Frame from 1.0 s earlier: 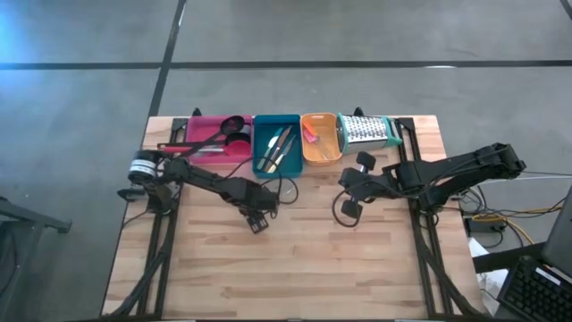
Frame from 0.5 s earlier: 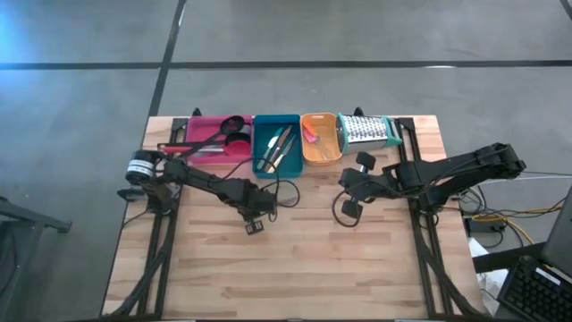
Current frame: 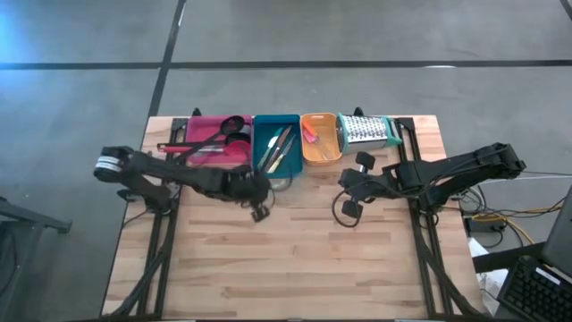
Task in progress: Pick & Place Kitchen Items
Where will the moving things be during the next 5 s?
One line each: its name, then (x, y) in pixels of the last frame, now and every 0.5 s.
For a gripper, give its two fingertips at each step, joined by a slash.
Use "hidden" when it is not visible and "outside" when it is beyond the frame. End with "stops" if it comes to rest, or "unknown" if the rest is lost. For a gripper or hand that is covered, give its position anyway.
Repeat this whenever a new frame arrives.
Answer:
steel knife with pale handle: (267, 186) (283, 133) (281, 136) (280, 141) (280, 150) stops
robot's left gripper: (264, 193)/(265, 195) (270, 150)/(271, 152) (265, 151)/(267, 152) (266, 157)/(267, 158) (266, 151)/(275, 156) (273, 160)/(280, 171) (250, 220)/(248, 239) (225, 200)/(225, 219) (217, 191)/(218, 209) (219, 194)/(219, 211) (224, 191)/(227, 207)
robot's right gripper: (339, 183)/(339, 183) (339, 183)/(339, 183) (339, 182)/(339, 182) (339, 182)/(339, 182) (339, 182)/(339, 182) (335, 183)/(335, 183) (343, 207)/(343, 207) (351, 211)/(351, 211) (360, 203)/(360, 203) (360, 204)/(360, 204) (367, 207)/(367, 207)

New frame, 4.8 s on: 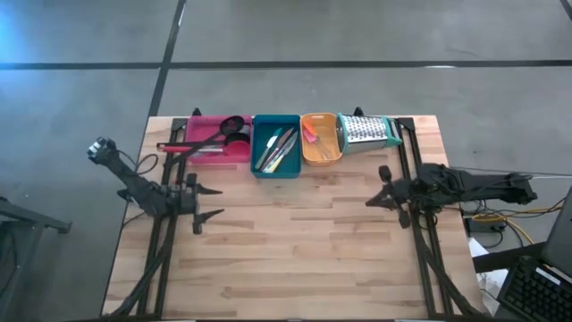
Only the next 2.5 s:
robot's left gripper: (223, 195)/(225, 211) (222, 174)/(228, 188) (197, 139)/(210, 146) stops

